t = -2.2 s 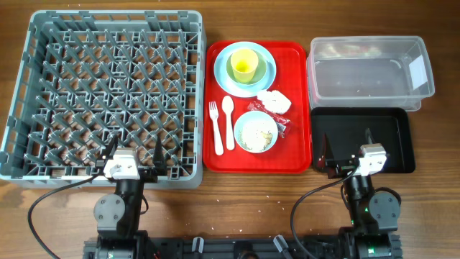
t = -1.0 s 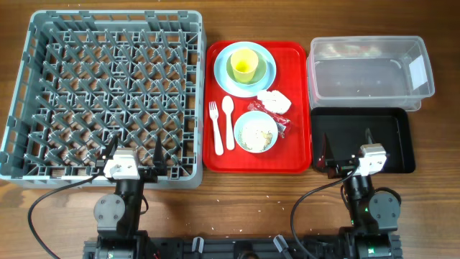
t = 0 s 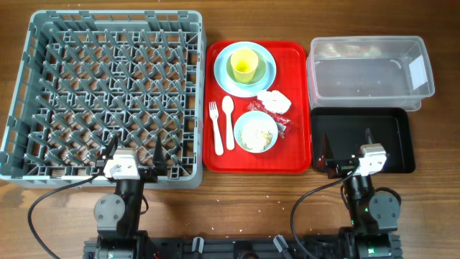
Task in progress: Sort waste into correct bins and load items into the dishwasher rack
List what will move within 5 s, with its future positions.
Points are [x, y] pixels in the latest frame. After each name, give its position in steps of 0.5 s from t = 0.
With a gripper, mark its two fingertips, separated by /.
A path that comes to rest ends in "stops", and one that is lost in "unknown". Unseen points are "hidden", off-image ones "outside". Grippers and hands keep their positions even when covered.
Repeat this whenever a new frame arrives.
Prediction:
robot's left gripper: [117, 136]/[157, 137] [117, 136]/[157, 137] [117, 136]/[157, 137] [126, 134]/[165, 140] [143, 103]/[169, 105] [183, 118]/[192, 116] [229, 115]/[235, 114] [230, 116]/[232, 116] [225, 119]/[235, 117] [215, 89]/[215, 89] [184, 103]/[185, 103]

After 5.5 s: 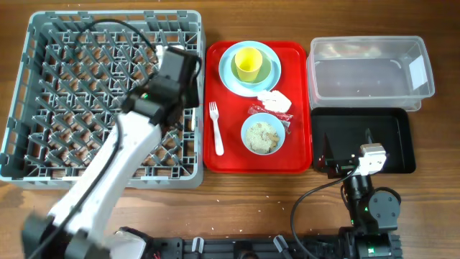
white plastic fork: [216, 128] [216, 128] [216, 128] [216, 128] [216, 128] hidden hidden hidden [183, 106] [185, 109] [188, 113]
robot's left gripper: [169, 88]/[188, 87] [127, 99]/[146, 94] [216, 117]/[232, 115] [215, 130]/[231, 126] [217, 129]/[232, 126] [220, 131]/[230, 128] [234, 132]/[236, 131] [226, 102]/[226, 102] [181, 105]/[184, 105] [119, 90]/[150, 76] [61, 97]/[97, 70]

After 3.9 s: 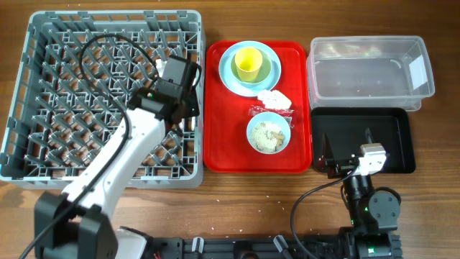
white plastic fork: [183, 105] [185, 109] [187, 112] stops
robot's left gripper: [181, 101]/[181, 101] [148, 95]/[170, 89] [61, 97]/[97, 70] stops
robot's right gripper: [325, 133]/[365, 130] [325, 133]/[365, 130] [325, 133]/[365, 130] [325, 133]/[365, 130] [324, 134]/[364, 130] [329, 129]/[368, 130] [267, 142]/[285, 139] [242, 151]/[260, 146] [253, 136]/[270, 132] [250, 150]/[261, 147] [250, 146]/[258, 144]

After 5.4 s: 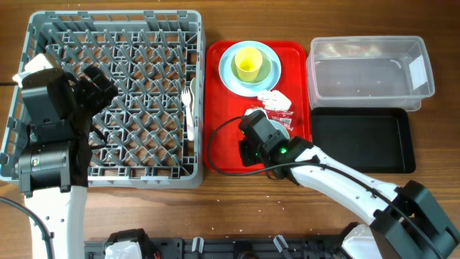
light blue bowl: [270, 140] [272, 141] [273, 142] [272, 142] [272, 142] [278, 135] [342, 127] [357, 129] [360, 128] [364, 128] [372, 120]
rice and food scraps: hidden hidden hidden hidden hidden hidden [345, 131] [365, 137] [362, 144] [360, 149] [362, 148]
robot's right gripper: [246, 146]/[251, 144] [249, 149]/[253, 148] [249, 149]/[256, 147] [252, 147]/[253, 147] [252, 148]/[253, 148] [258, 146]/[258, 146] [321, 121]/[322, 121] [355, 120]/[355, 120] [360, 117]/[360, 118] [372, 121]/[372, 121] [381, 113]/[381, 113]

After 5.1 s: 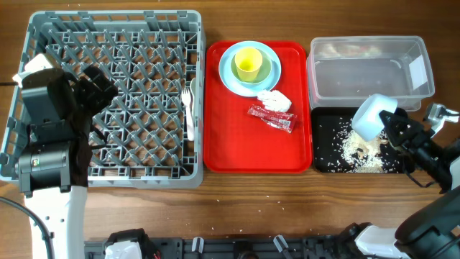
light blue bowl: [373, 117] [365, 124] [368, 128] [292, 136] [258, 140] [251, 141] stops
red wrapper: [272, 118] [272, 118] [272, 118] hidden [272, 118] [272, 118] [279, 124] [337, 94] hidden hidden hidden
robot's right gripper: [381, 113]/[381, 113] [376, 118]/[376, 118] [368, 122]/[368, 122] [271, 133]/[272, 133] [243, 144]/[243, 144] [259, 101]/[282, 96] [276, 126]/[284, 123] [344, 67]/[344, 67] [354, 61]/[388, 72] [269, 94]/[293, 96] [270, 102]/[289, 107]

